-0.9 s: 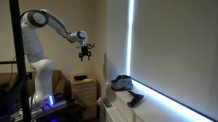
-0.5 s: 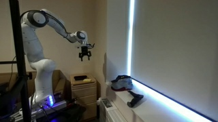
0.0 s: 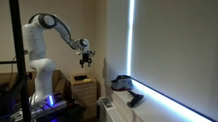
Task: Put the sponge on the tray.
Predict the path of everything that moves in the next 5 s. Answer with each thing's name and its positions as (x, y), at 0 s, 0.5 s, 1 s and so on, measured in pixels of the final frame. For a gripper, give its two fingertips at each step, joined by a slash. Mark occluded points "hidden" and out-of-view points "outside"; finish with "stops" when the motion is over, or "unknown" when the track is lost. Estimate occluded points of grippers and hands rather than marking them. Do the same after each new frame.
gripper: (89, 67)/(83, 68) (85, 70)/(79, 71) (85, 72)/(79, 73) (83, 74)/(78, 74) (85, 76)/(80, 75) (88, 78)/(85, 77) (87, 79)/(85, 77) (85, 80)/(85, 78) (87, 81)/(88, 78) stops

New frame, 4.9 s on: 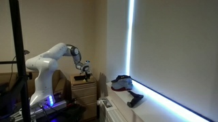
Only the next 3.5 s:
yellow sponge: (87, 80) (88, 80) (90, 77) (85, 74) (80, 76) (80, 77) (81, 77) (81, 78)
gripper: (87, 82)/(89, 79) (88, 81)/(89, 80) (91, 79)/(91, 79) (86, 73)/(86, 73) (79, 76)/(79, 76) (81, 78)/(81, 78) (82, 77)/(82, 76) (84, 76)/(84, 74)

